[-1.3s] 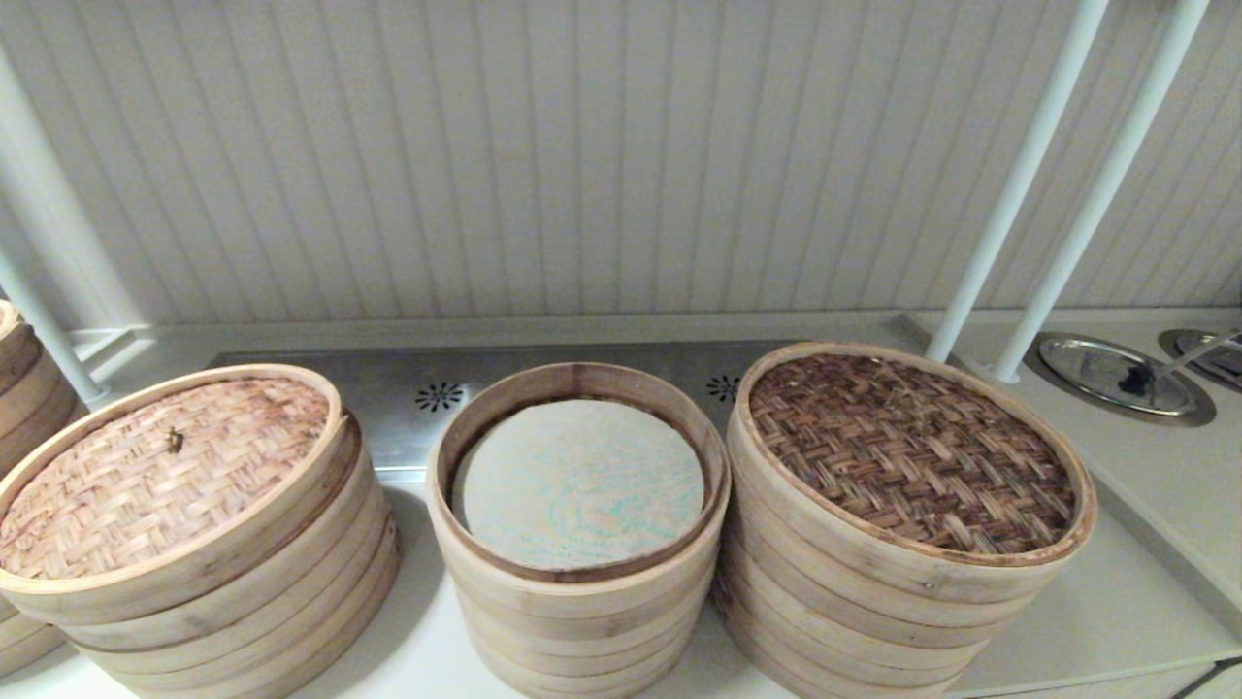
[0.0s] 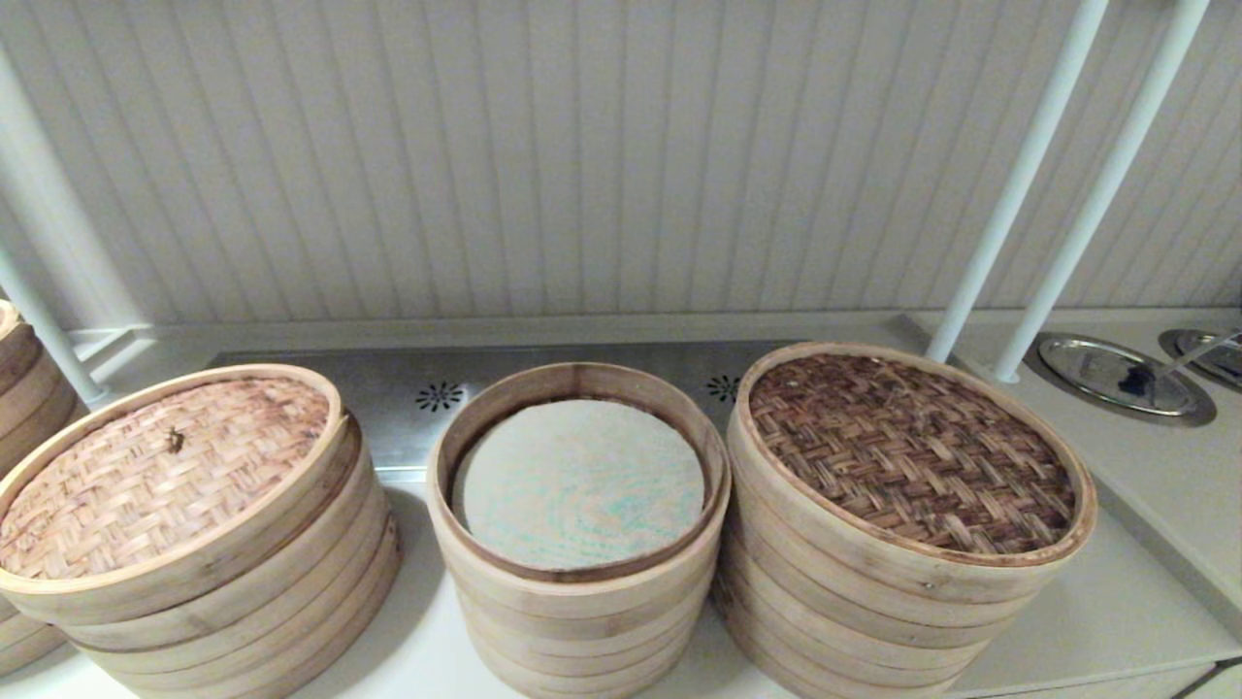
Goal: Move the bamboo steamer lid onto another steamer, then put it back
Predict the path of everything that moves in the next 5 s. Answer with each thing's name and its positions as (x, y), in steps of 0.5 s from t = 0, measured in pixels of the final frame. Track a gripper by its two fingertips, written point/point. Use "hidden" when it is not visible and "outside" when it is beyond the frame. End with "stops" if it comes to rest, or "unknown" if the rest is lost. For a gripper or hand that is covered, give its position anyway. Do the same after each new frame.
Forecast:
robot's right gripper: outside outside outside outside outside (1080, 328)/(1098, 327) (922, 379)/(993, 365) (889, 418)/(977, 398) (882, 433)/(977, 410) (887, 420)/(956, 405) (914, 421)/(918, 420)

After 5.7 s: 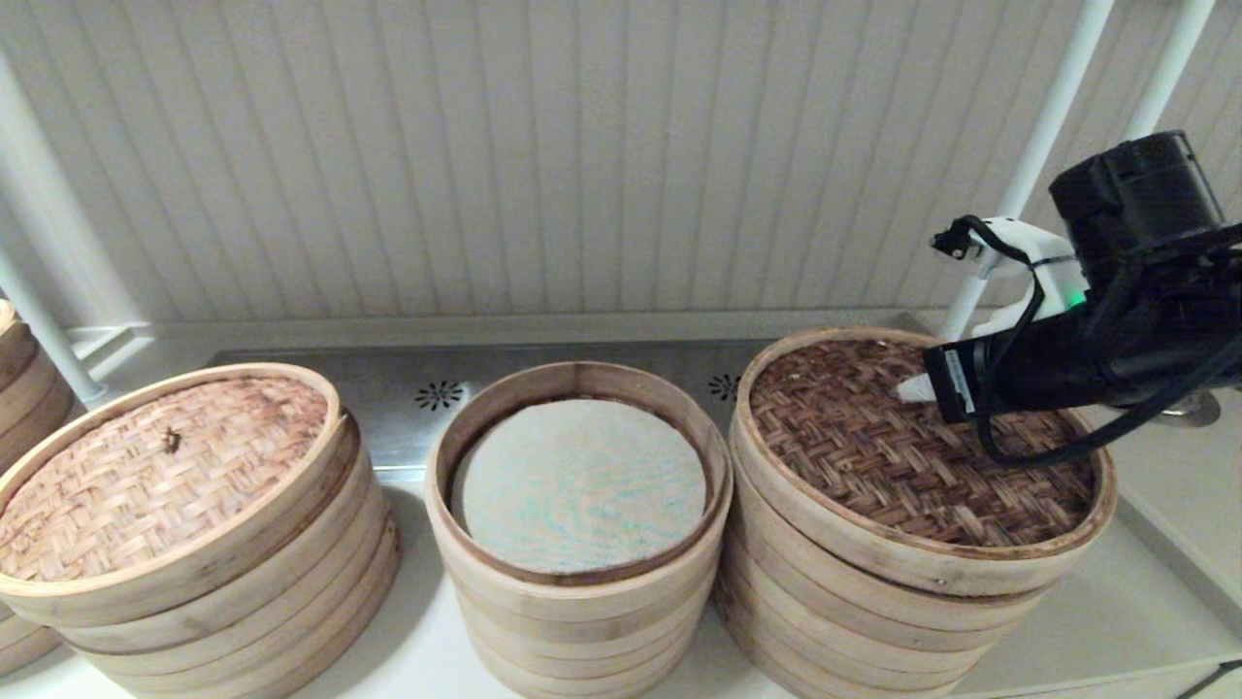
dark woven bamboo steamer lid: (922, 452) (893, 426) (865, 400) (825, 380) (739, 389) (654, 398) (630, 406) (615, 413) (593, 427) (580, 445) (574, 457)
robot's right gripper: (918, 396)/(922, 395) (924, 379)/(928, 378) (900, 324)/(904, 323) (810, 303)/(813, 302) (713, 317)/(716, 316) (648, 333)/(652, 331) (634, 340)/(637, 339) (619, 348)/(623, 347) (597, 364)/(601, 362) (580, 384)/(584, 382) (577, 395)/(581, 393)

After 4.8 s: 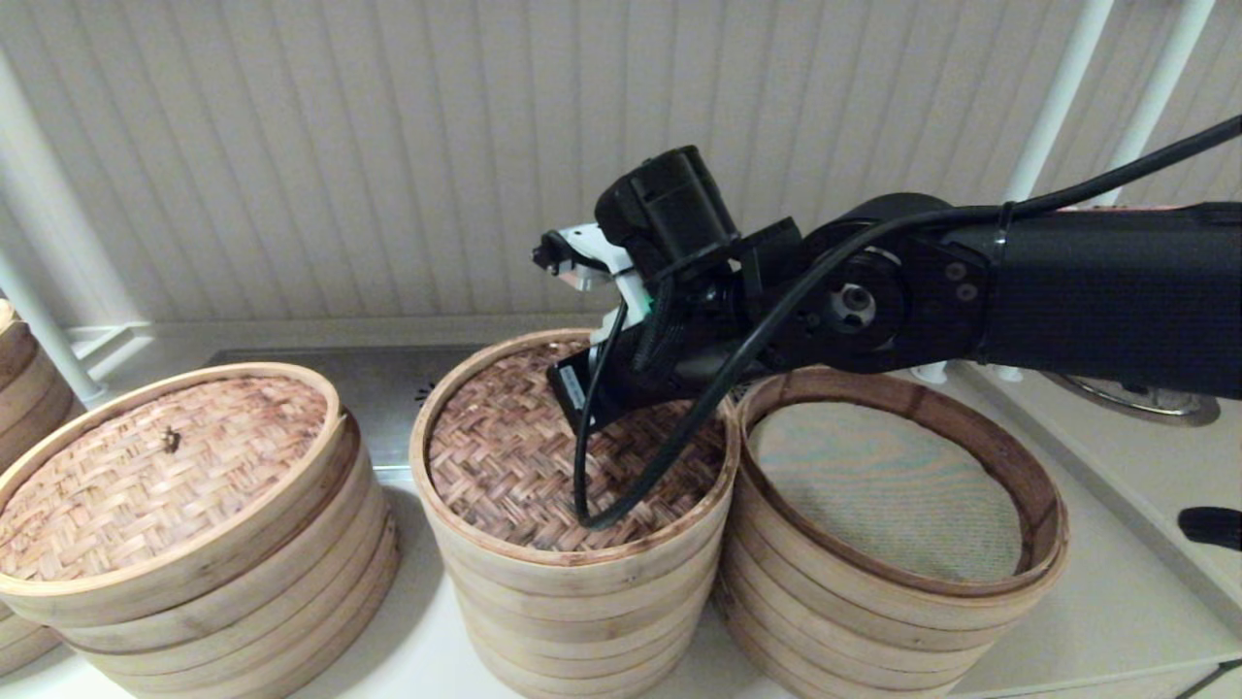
robot's right gripper: (577, 394)/(581, 392) (578, 394)/(581, 392) (579, 398)/(586, 394) (559, 393)/(616, 361) (616, 317)/(700, 281) (953, 281)/(958, 280) outside outside outside outside outside

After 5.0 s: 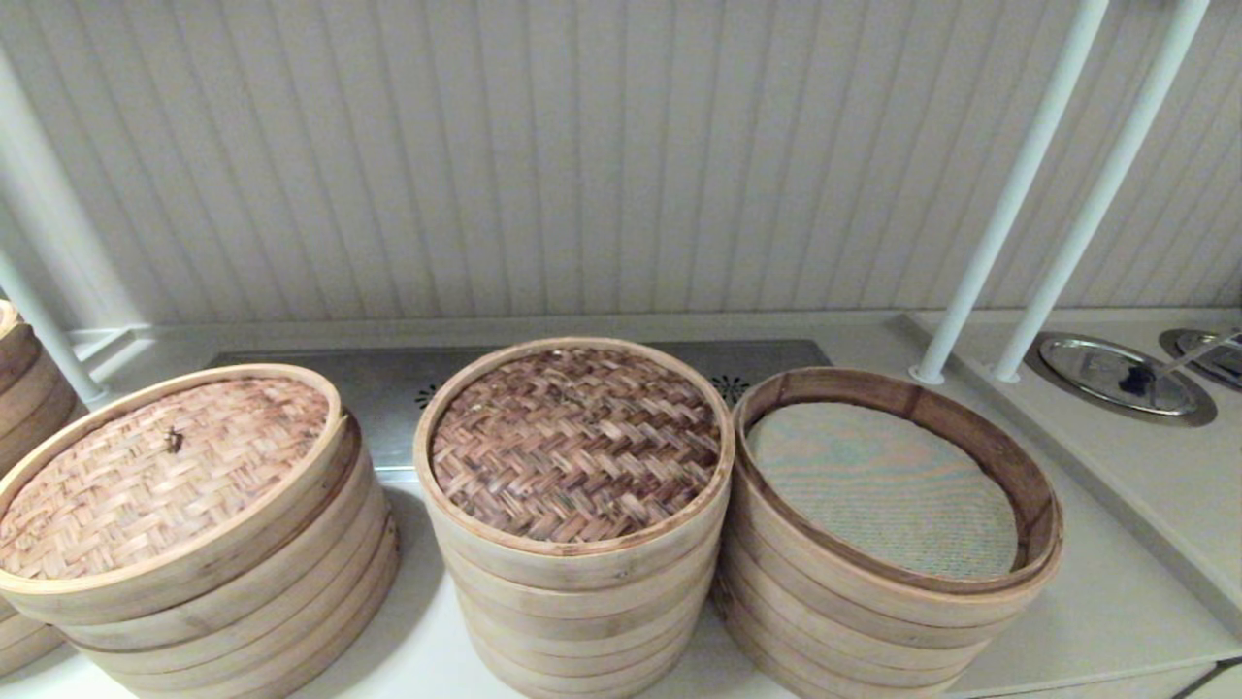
robot's right gripper: outside outside outside outside (966, 271)/(970, 271) (724, 313)/(726, 312) (608, 338)/(652, 327) (562, 365)/(634, 344) (546, 385)/(632, 356) (547, 391)/(638, 359) (548, 396)/(641, 363)

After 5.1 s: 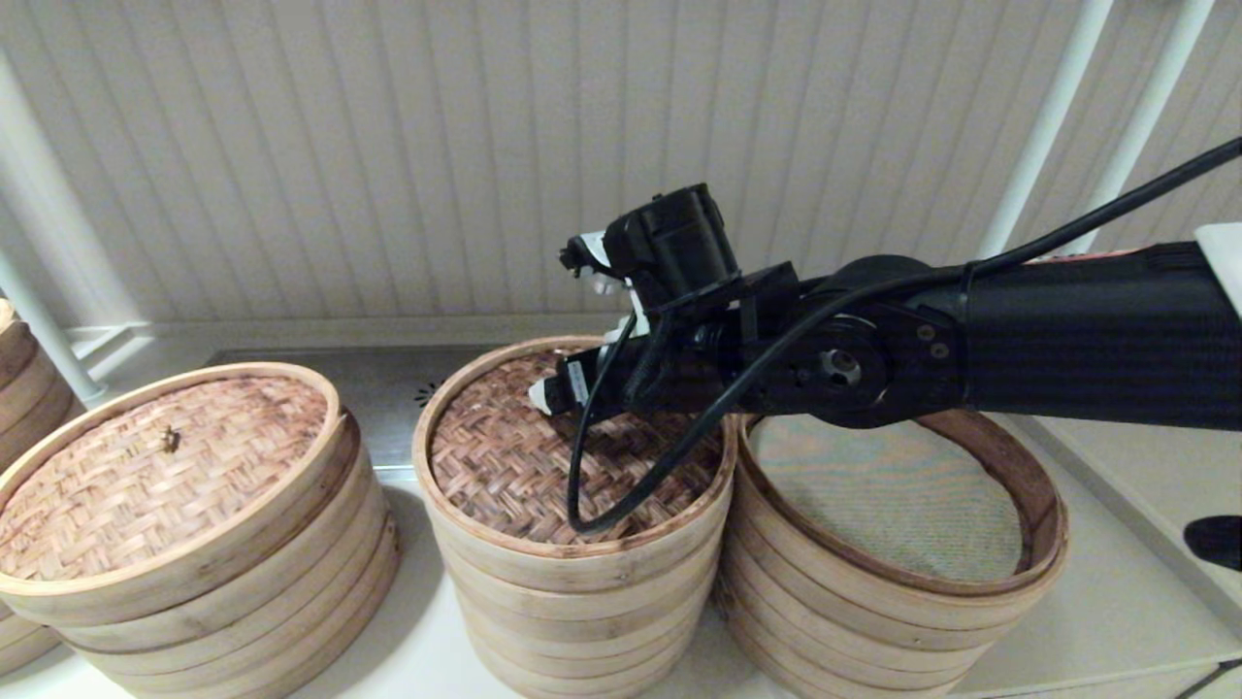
dark woven bamboo steamer lid: (574, 458) (576, 458) (578, 458) (585, 452) (600, 431) (637, 413) (720, 404) (838, 416) (907, 445) (929, 463) (918, 466)
robot's right gripper: (549, 396)/(639, 364) (578, 394)/(605, 384) (589, 388)/(594, 387) (590, 374)/(595, 372) (594, 357)/(599, 355) (615, 335)/(620, 333) (714, 334)/(719, 333) (818, 340)/(823, 339) (890, 366)/(895, 365) (903, 390)/(908, 389) (895, 391)/(900, 391)

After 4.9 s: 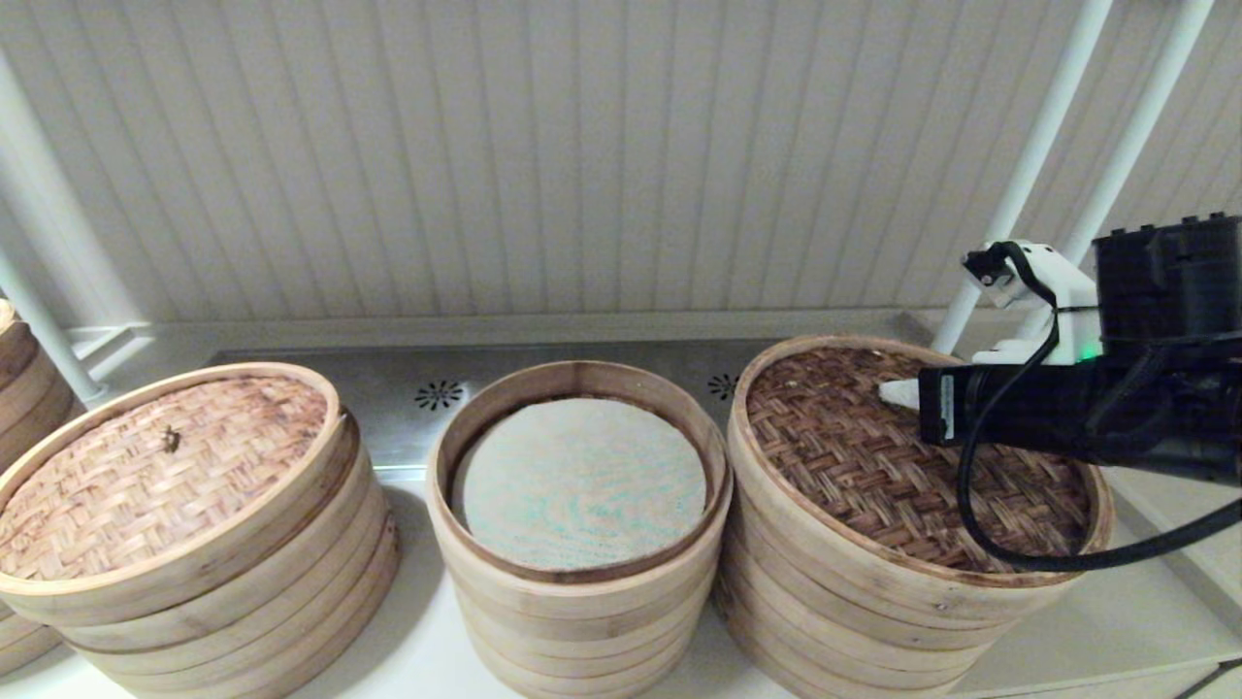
robot's right gripper: (897, 395)/(902, 394) (893, 395)/(898, 395) (887, 388)/(892, 387) (885, 387)/(890, 387) (874, 397)/(904, 394) (898, 358)/(975, 354) (1147, 383)/(1214, 380) outside outside outside outside

